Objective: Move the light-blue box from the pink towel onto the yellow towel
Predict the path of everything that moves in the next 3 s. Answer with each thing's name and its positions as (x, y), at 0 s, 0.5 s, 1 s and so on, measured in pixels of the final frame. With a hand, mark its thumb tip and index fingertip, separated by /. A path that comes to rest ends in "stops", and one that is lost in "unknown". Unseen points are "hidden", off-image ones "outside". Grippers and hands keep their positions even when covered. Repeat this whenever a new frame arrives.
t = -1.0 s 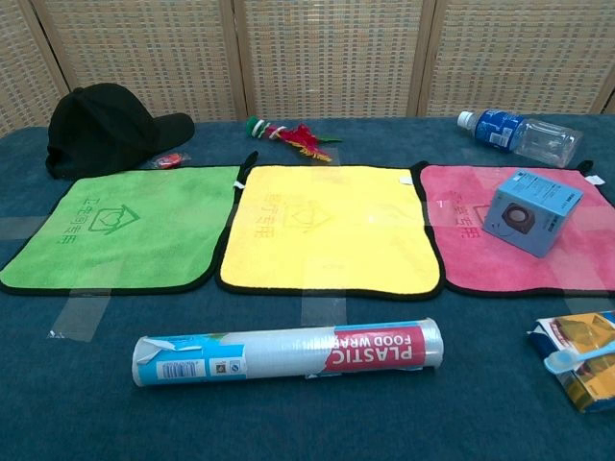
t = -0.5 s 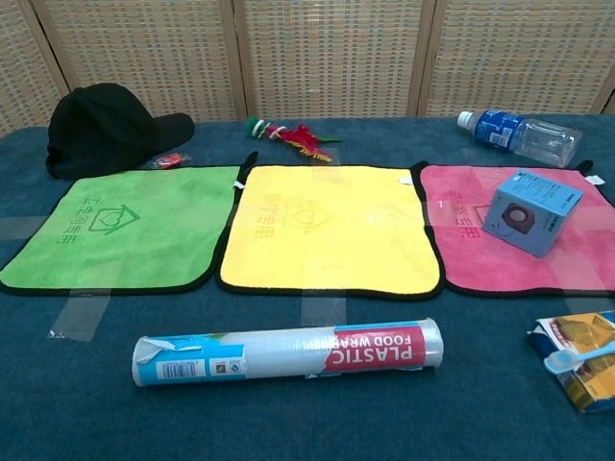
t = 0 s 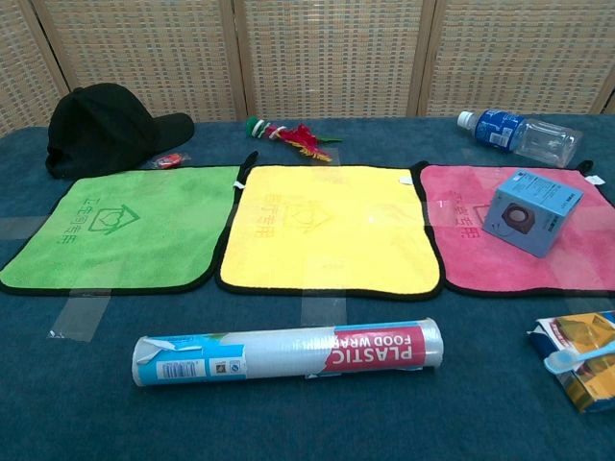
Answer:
light-blue box: (532, 212) (530, 212) (502, 209) (444, 204) (395, 204) (341, 204) (323, 201)
black five-fingered robot hand: outside outside (533, 222)/(545, 184) (466, 221)/(475, 178) (415, 219)/(422, 173) (360, 220)/(361, 173) (349, 205)/(342, 160)

